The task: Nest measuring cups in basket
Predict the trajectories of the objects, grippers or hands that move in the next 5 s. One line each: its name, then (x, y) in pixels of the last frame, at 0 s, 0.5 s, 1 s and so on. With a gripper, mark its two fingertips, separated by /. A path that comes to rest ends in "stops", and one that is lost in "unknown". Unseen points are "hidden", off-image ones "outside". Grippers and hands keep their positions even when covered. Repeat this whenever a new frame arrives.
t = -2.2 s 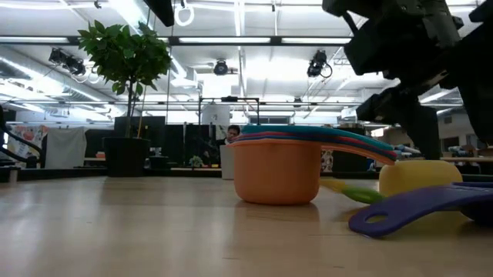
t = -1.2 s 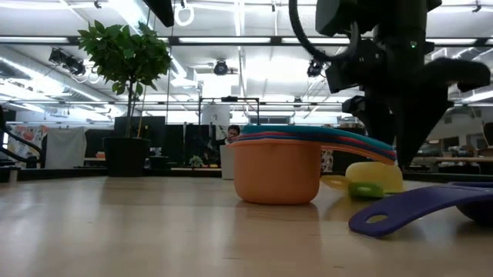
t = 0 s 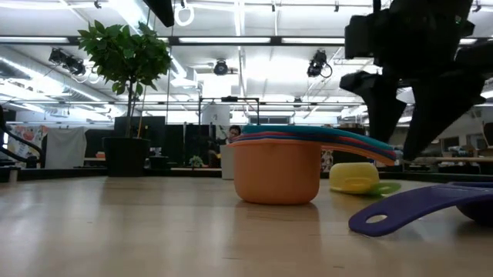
yellow measuring cup: (354, 178) (354, 178) (354, 178) (352, 177) (347, 177) (341, 176) (333, 173) (313, 167) (304, 163) (311, 161) (319, 160)
green measuring cup: (361, 182) (361, 182) (361, 182) (357, 181) (348, 180) (340, 179) (333, 177) (311, 162) (290, 141) (288, 127) (286, 113)
robot's right gripper: (403, 159)/(374, 152) (394, 165)/(369, 158) (416, 179)/(388, 172) (399, 194)/(376, 185) (375, 196)/(361, 185) (348, 185)/(347, 184) (337, 174)/(336, 174) (305, 141)/(305, 141) (275, 116)/(275, 117) (269, 83)/(269, 83) (270, 67)/(271, 68)

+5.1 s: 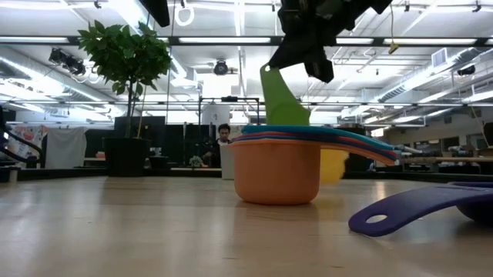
yellow measuring cup: (320, 160) (340, 170) (349, 175) (349, 175) (349, 175) (349, 175) (349, 175) (347, 168) (341, 148) (336, 129) (319, 81)
green measuring cup: (286, 110) (361, 119) (450, 122) hidden hidden (471, 176) (462, 177) (456, 178) stops
robot's left gripper: (169, 31)/(169, 31) (167, 29)/(167, 28) (165, 27)/(166, 27) (166, 27)/(166, 27) (166, 27)/(166, 27) (166, 28)/(166, 28) (168, 29)/(168, 29) (170, 32)/(170, 32) (166, 34)/(166, 34) (165, 34)/(165, 34) (144, 17)/(144, 17)
robot's right gripper: (271, 68)/(271, 69) (287, 74)/(287, 75) (437, 103)/(436, 103) (483, 122)/(482, 123) outside/(491, 145) (470, 130)/(460, 143) (368, 119)/(359, 124) (369, 164)/(358, 164) (365, 190)/(360, 189) (361, 141)/(359, 141) (342, 39)/(339, 39)

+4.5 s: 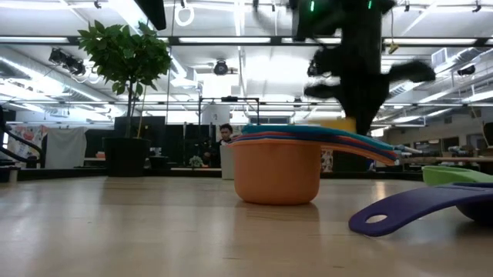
yellow measuring cup: (336, 129) (319, 81) (302, 34) (285, 21) (273, 53) (274, 83) (276, 111) (281, 121) (285, 131) (288, 137) (288, 137)
orange measuring cup: (283, 169) (283, 169) (283, 169) (283, 169) (283, 169) (283, 169) (285, 169) (290, 169) (295, 169) stops
blue measuring cup: (286, 160) (286, 160) (286, 160) (286, 160) (286, 160) (286, 160) (288, 160) (292, 160) (297, 161) stops
red measuring cup: (289, 153) (289, 153) (289, 153) (289, 153) (289, 153) (289, 153) (291, 153) (295, 153) (300, 154) stops
teal measuring cup: (293, 144) (293, 144) (293, 144) (293, 144) (293, 144) (293, 144) (294, 144) (298, 144) (303, 144) stops
robot's left gripper: (165, 34)/(165, 34) (144, 17)/(144, 17) (139, 1)/(139, 1) (137, 1)/(137, 1) outside outside outside stops
robot's right gripper: (361, 141)/(359, 141) (342, 39)/(339, 39) outside outside (253, 67)/(255, 69) (237, 84)/(239, 85) (248, 105)/(250, 106) (265, 111)/(269, 113) (258, 109)/(267, 114) (249, 91)/(268, 108) (229, 32)/(239, 48)

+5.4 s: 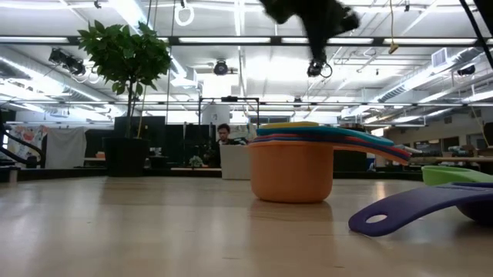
green measuring cup: (456, 178) (456, 178) (456, 178) (456, 178) (456, 178) (459, 180) (412, 129) (365, 77) (342, 67) (318, 86) (308, 99)
robot's right gripper: (314, 58)/(315, 58) (343, 85)/(344, 86) (411, 100)/(411, 99) (432, 133)/(435, 133) (434, 158)/(444, 157) (446, 190)/(454, 189) (410, 160)/(412, 161) (340, 79)/(342, 80) (315, 70)/(315, 71) (295, 95)/(296, 96) (281, 108)/(282, 110)

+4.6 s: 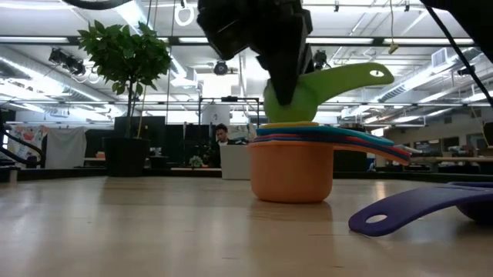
yellow measuring cup: (288, 137) (288, 137) (278, 137) (272, 138) stops
green measuring cup: (313, 92) (307, 101) (302, 116) (298, 128) (297, 132) stops
purple measuring cup: (447, 205) (447, 205) (447, 205) (447, 205) (447, 205) (447, 205) (447, 205) (449, 205) (458, 201) (467, 197) (447, 57)
orange measuring cup: (297, 169) (297, 169) (288, 170) stops
blue measuring cup: (300, 161) (300, 161) (290, 160) stops
red measuring cup: (303, 154) (303, 154) (294, 153) stops
teal measuring cup: (305, 144) (305, 144) (297, 143) stops
robot's right gripper: (291, 100)/(292, 102) (283, 109)/(284, 111) (283, 124)/(285, 129) (290, 113)/(298, 133) (274, 36)/(283, 61) outside/(376, 29) outside/(488, 80) outside outside outside outside

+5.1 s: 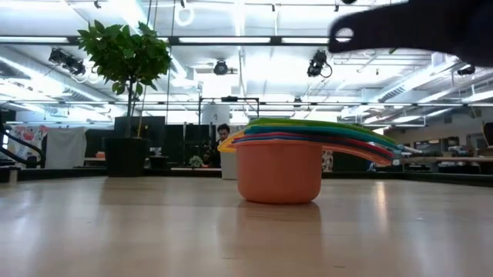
yellow measuring cup: (273, 138) (273, 138) (273, 138) (273, 138) (273, 138) (273, 138) (264, 137) (249, 136) (239, 137) (235, 138) (232, 138)
green measuring cup: (297, 132) (297, 132) (297, 132) (297, 132) (297, 132) (297, 132) (292, 130) (275, 129) (263, 130) (257, 132) (253, 133)
purple measuring cup: (443, 29) (378, 50) (314, 70) (271, 77) (263, 53) (277, 60) (292, 72) (274, 73) (255, 88) (241, 112) (230, 132)
orange measuring cup: (285, 169) (285, 169) (285, 169) (285, 169) (285, 169) (285, 169) (279, 170) (262, 170) (251, 169) (246, 169) (242, 169)
blue measuring cup: (287, 160) (287, 160) (287, 160) (287, 160) (287, 160) (287, 160) (281, 160) (264, 160) (253, 160) (248, 160) (244, 161)
red measuring cup: (290, 153) (290, 153) (290, 153) (290, 153) (290, 153) (290, 153) (284, 152) (267, 152) (256, 152) (251, 153) (246, 154)
teal measuring cup: (294, 144) (294, 144) (294, 144) (294, 144) (294, 144) (294, 144) (289, 143) (272, 142) (261, 143) (255, 144) (250, 145)
robot's right gripper: outside (322, 58)/(323, 60) (282, 73)/(284, 75) (283, 76)/(284, 78) (299, 71)/(297, 72) (288, 88)/(285, 88) (313, 129)/(310, 129) (286, 120)/(283, 119) (274, 110)/(271, 109) (262, 129)/(253, 127) (261, 129)/(252, 127)

